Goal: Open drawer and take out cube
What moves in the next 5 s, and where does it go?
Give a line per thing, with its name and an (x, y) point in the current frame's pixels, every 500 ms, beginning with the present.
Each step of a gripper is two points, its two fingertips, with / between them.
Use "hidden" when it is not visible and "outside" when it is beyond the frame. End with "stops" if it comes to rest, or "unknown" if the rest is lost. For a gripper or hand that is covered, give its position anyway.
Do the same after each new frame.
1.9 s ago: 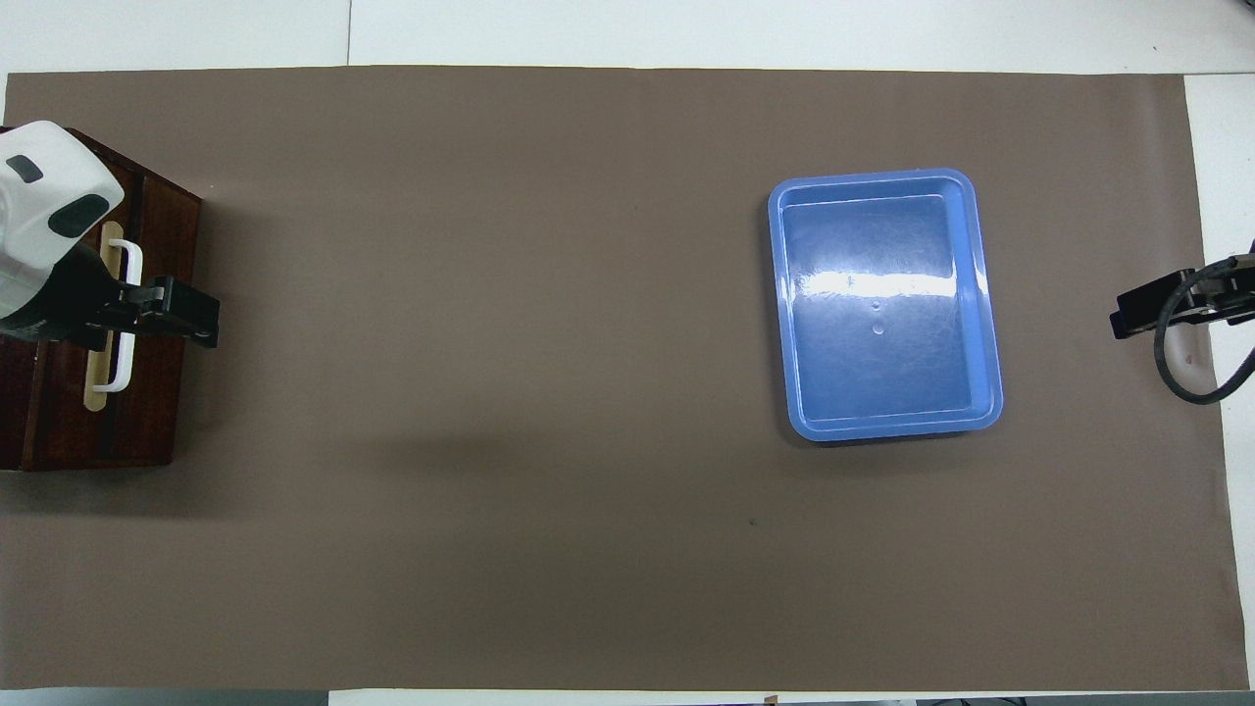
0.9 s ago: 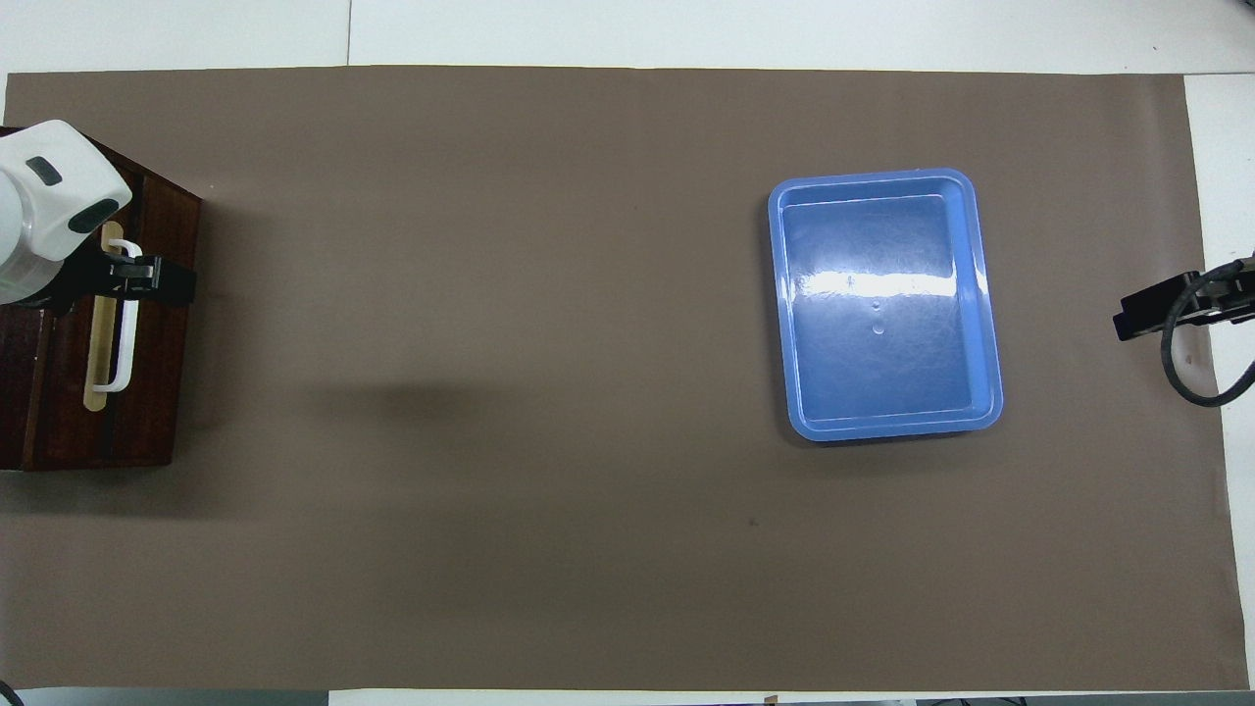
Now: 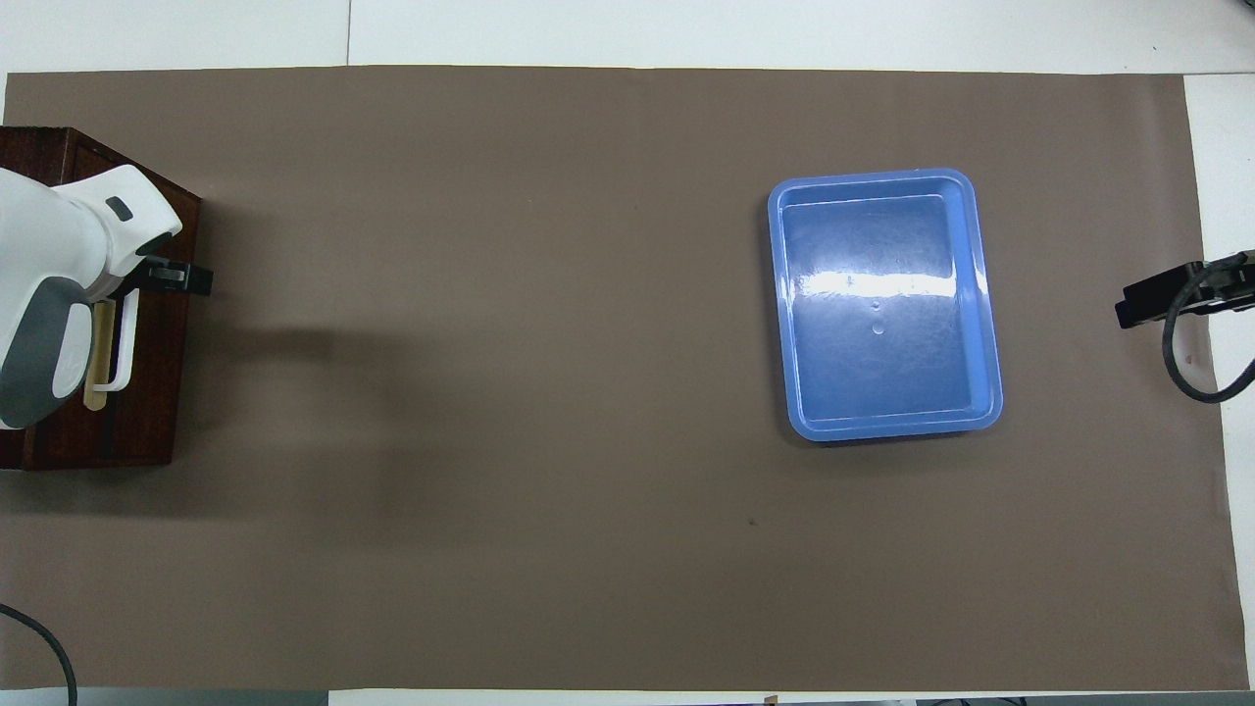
wooden drawer with white handle: (35, 308) (35, 308) (121, 308) (153, 308) stops
yellow cube: hidden hidden hidden hidden hidden (159, 339) (159, 339) (159, 339) (162, 338) (129, 320) (276, 305)
robot's left gripper: (187, 279)/(96, 265) (218, 291)/(132, 282) (318, 291)/(235, 278) (349, 296)/(267, 283) (301, 258)/(203, 257) (160, 241)/(62, 264) (180, 278)/(92, 303) (194, 298)/(109, 326) (184, 302)/(119, 325) (145, 290)/(93, 311) (264, 266)/(225, 307)
robot's right gripper: (1234, 298)/(1128, 314) (1226, 298)/(1122, 318) (1217, 299)/(1116, 323) (1194, 315)/(1094, 338) (1188, 316)/(1088, 340) (1150, 337)/(1050, 345) (1099, 357)/(1002, 349) (1044, 379)/(954, 350) (953, 383)/(872, 339) (901, 385)/(828, 334) (793, 385)/(736, 318)

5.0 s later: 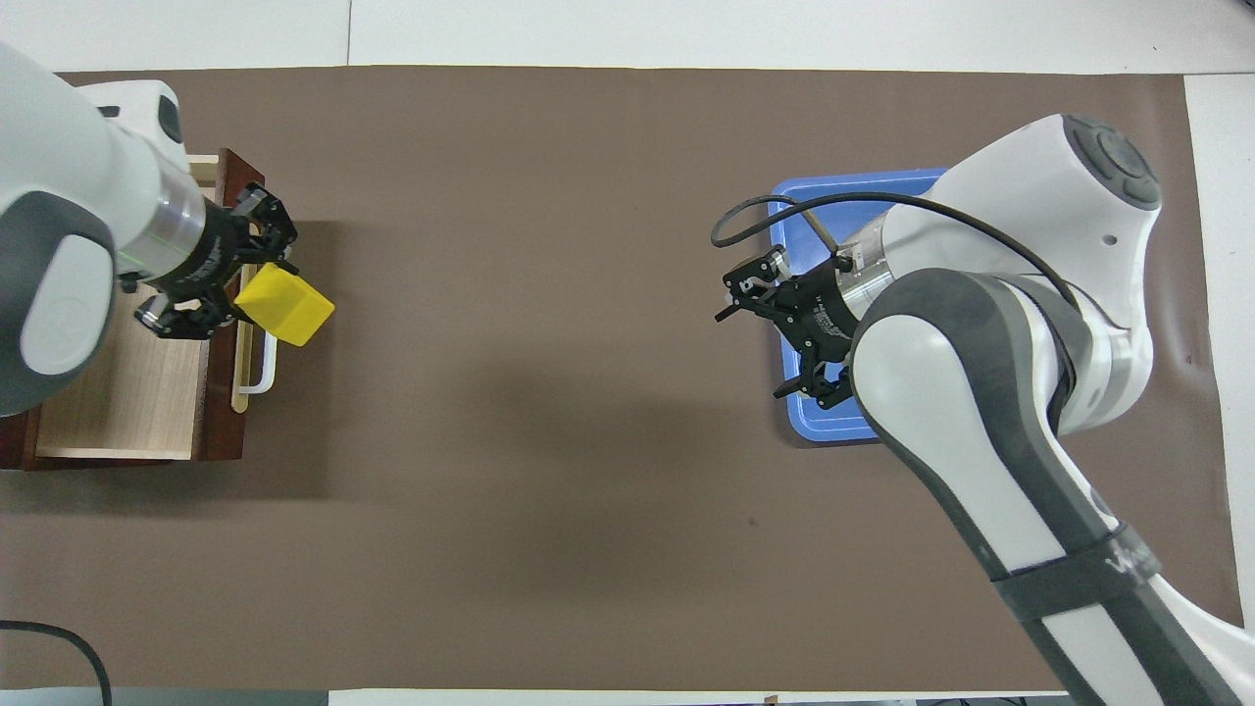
yellow cube: (284, 304) (472, 327) (531, 352) (551, 363) (559, 369) (559, 368) (557, 365) (572, 336) (713, 268) (830, 265) (874, 297)
robot's left gripper: (275, 266)/(237, 308) (462, 299)/(453, 350) (511, 333)/(519, 381) (525, 342)/(535, 389) (526, 348)/(536, 395) (525, 349)/(535, 396) (524, 344)/(534, 391) (480, 307)/(497, 388) (331, 255)/(351, 334) (238, 245)/(247, 324) (169, 244)/(169, 324)
robot's right gripper: (786, 386)/(731, 318) (684, 391)/(650, 312) (610, 400)/(588, 322) (578, 409)/(559, 333) (574, 404)/(555, 327) (570, 397)/(555, 335) (565, 388)/(555, 343) (571, 369)/(561, 322) (712, 295)/(709, 248) (825, 293)/(822, 250) (877, 332)/(873, 293)

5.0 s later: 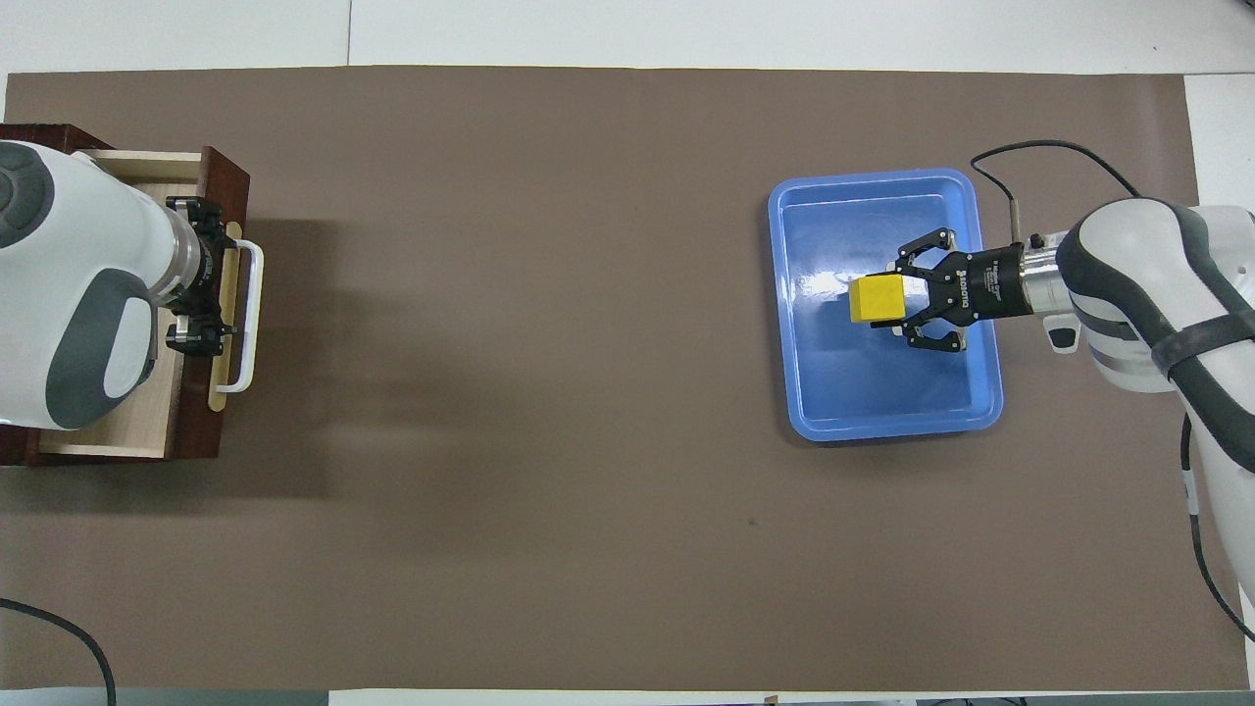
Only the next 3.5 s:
wooden drawer with white handle: (135, 306) (50, 308) (35, 308) stops
yellow cube: (876, 298) (878, 324) stops
robot's left gripper: (162, 244)/(162, 324) (110, 250)/(108, 330) (98, 253)/(91, 333) (162, 234)/(136, 313) (192, 287)/(103, 337) (226, 337)/(127, 358) (241, 350)/(140, 360) (239, 352)/(136, 360)
robot's right gripper: (877, 333)/(873, 294) (881, 357)/(875, 294) (897, 354)/(882, 287) (945, 337)/(910, 267) (1022, 323)/(947, 275) (1137, 301)/(1036, 300) (1175, 329)/(1068, 338) (1157, 318)/(1054, 326)

